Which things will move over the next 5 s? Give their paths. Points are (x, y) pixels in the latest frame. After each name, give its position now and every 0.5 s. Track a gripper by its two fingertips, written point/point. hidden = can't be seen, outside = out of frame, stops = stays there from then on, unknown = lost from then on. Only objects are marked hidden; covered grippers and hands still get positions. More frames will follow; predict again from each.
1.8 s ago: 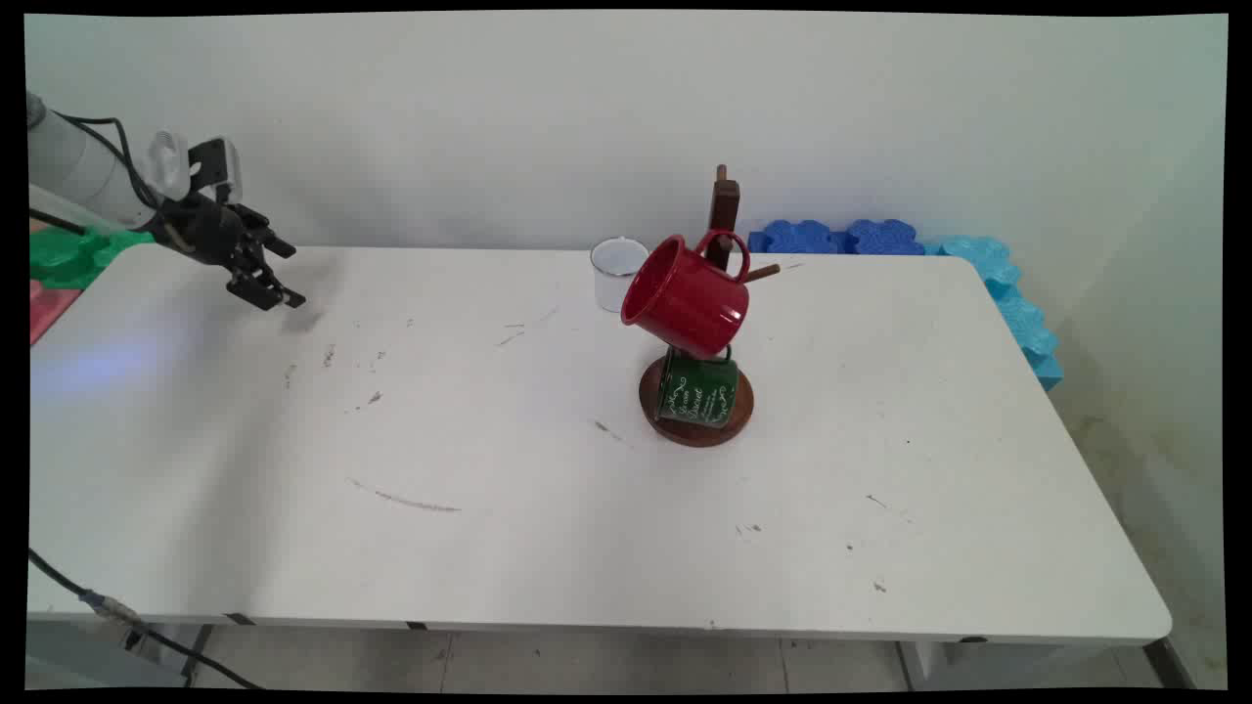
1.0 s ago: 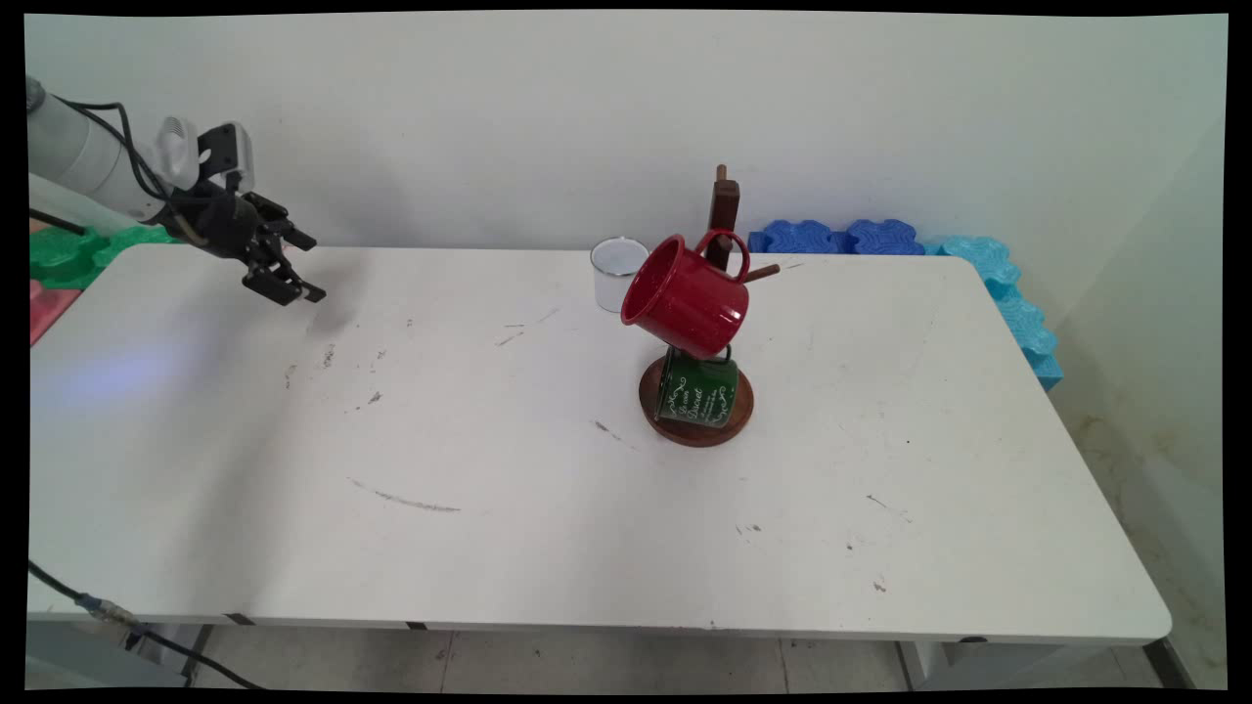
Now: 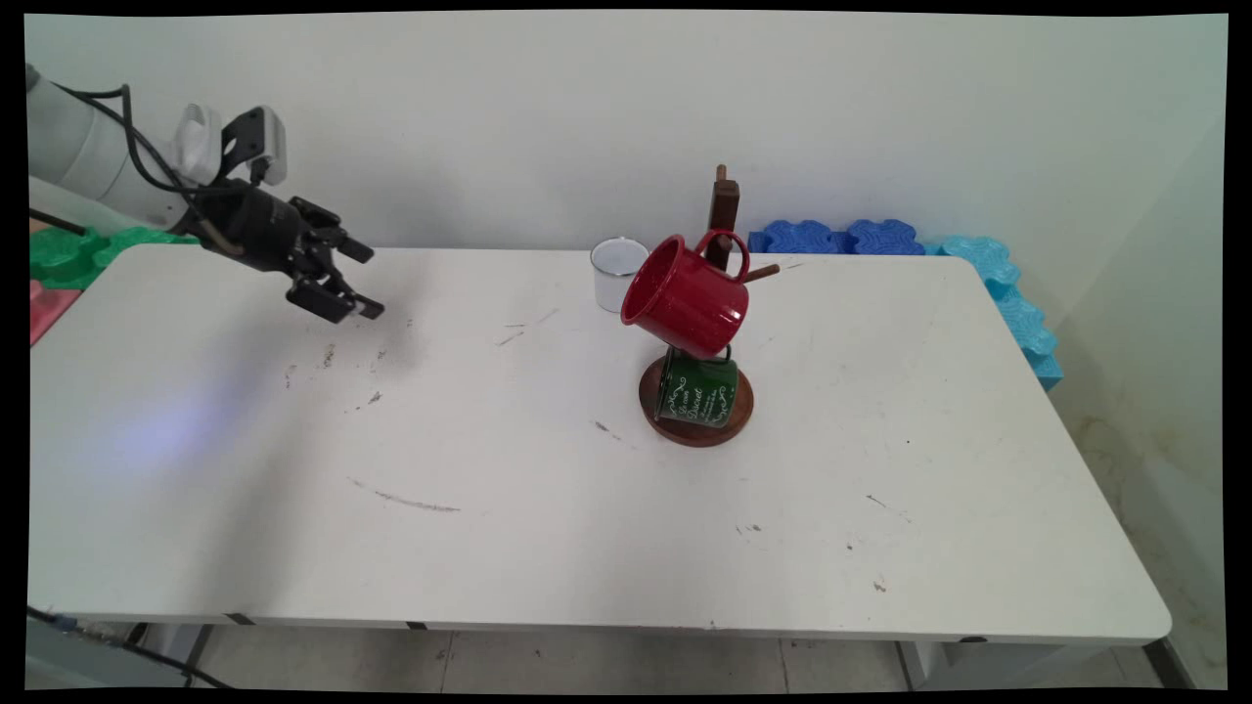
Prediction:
black robot gripper: (379, 311)/(370, 254) (424, 313)/(412, 256) (476, 307)/(465, 250) (528, 301)/(518, 243) (574, 298)/(560, 242) (616, 296)/(599, 246) (651, 293)/(632, 255) (677, 290)/(657, 267) (693, 303)/(671, 285) (704, 313)/(683, 294) (711, 316)/(689, 297)

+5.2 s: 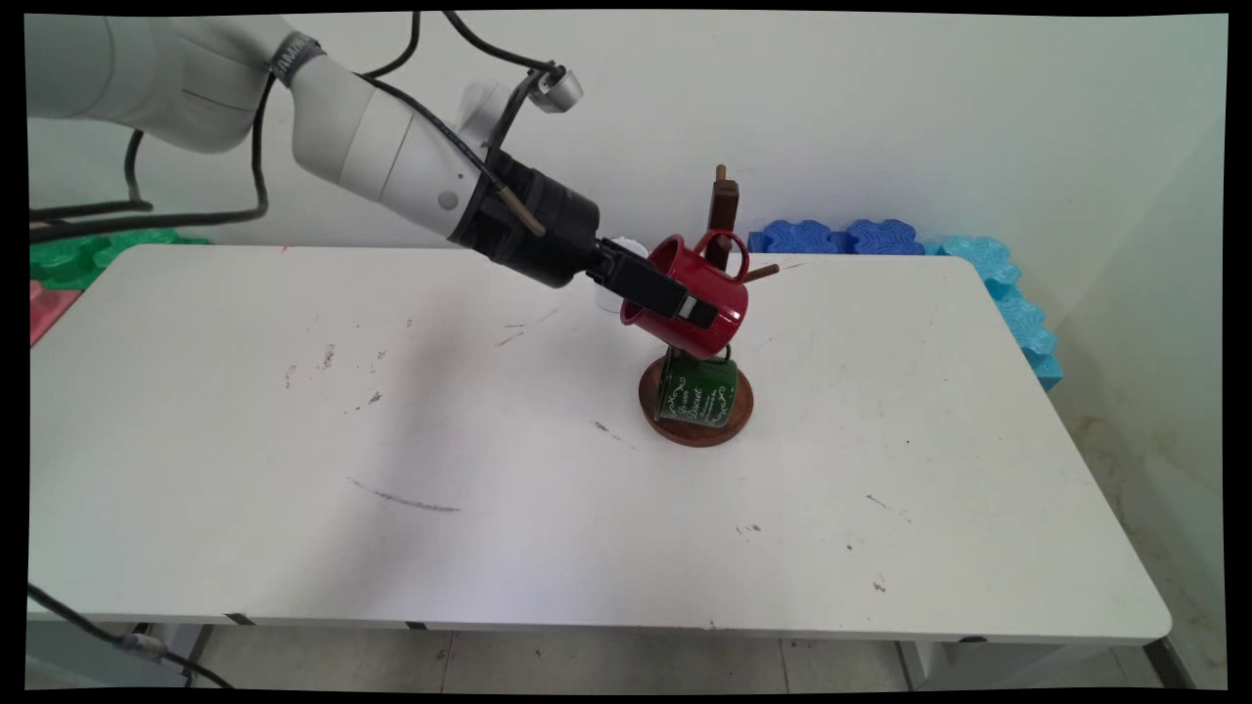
red mug: (687, 295) (687, 295) (687, 295) (695, 292) (696, 289) (697, 289) (700, 297) (702, 306) (694, 319) (685, 332) (652, 351)
black robot gripper: (714, 317)/(691, 297) (718, 317)/(697, 297) (722, 317)/(700, 297) (715, 305)/(707, 299) (713, 302)/(707, 298) (712, 303)/(707, 299) (715, 311)/(710, 307) (718, 320)/(712, 314) (707, 334)/(701, 328) (696, 349)/(690, 342) (651, 372)/(647, 362)

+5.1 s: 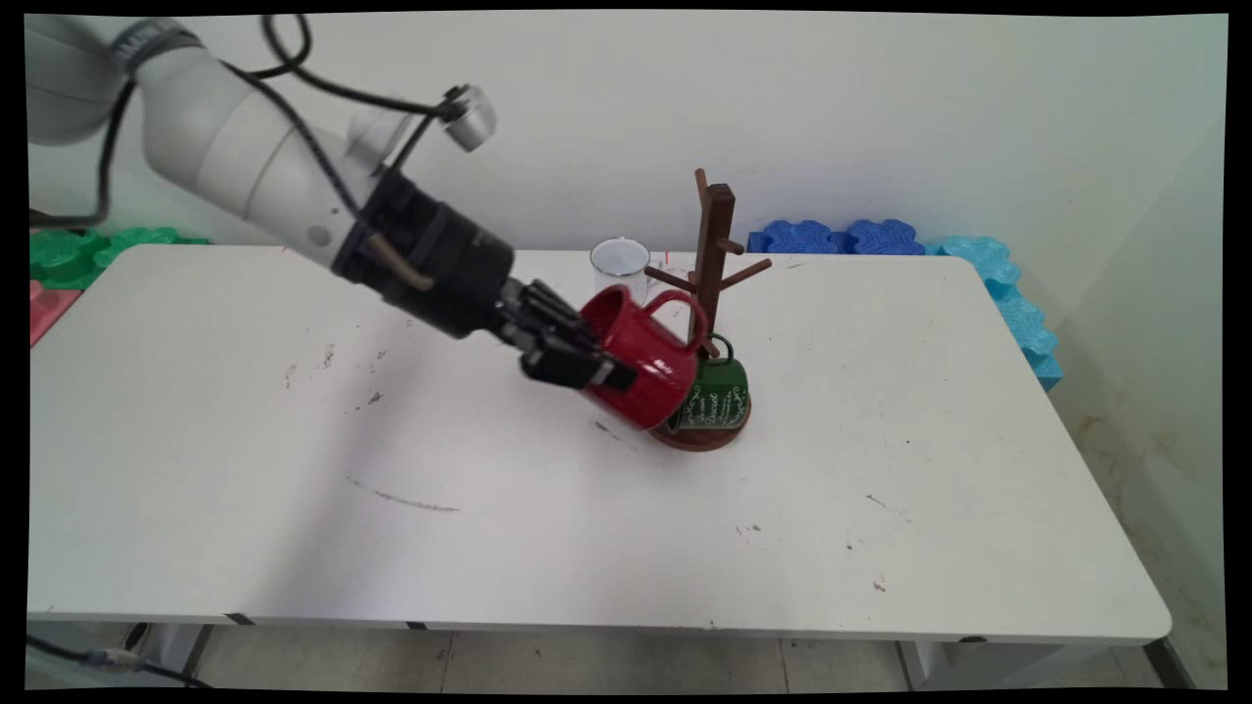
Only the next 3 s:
red mug: (638, 358) (556, 381) (518, 372) (490, 356) (493, 340) (511, 324) (521, 322)
black robot gripper: (632, 379)/(628, 370) (544, 407)/(542, 396) (504, 400)/(503, 389) (475, 385)/(476, 374) (480, 369)/(481, 360) (502, 353)/(502, 345) (515, 351)/(515, 344)

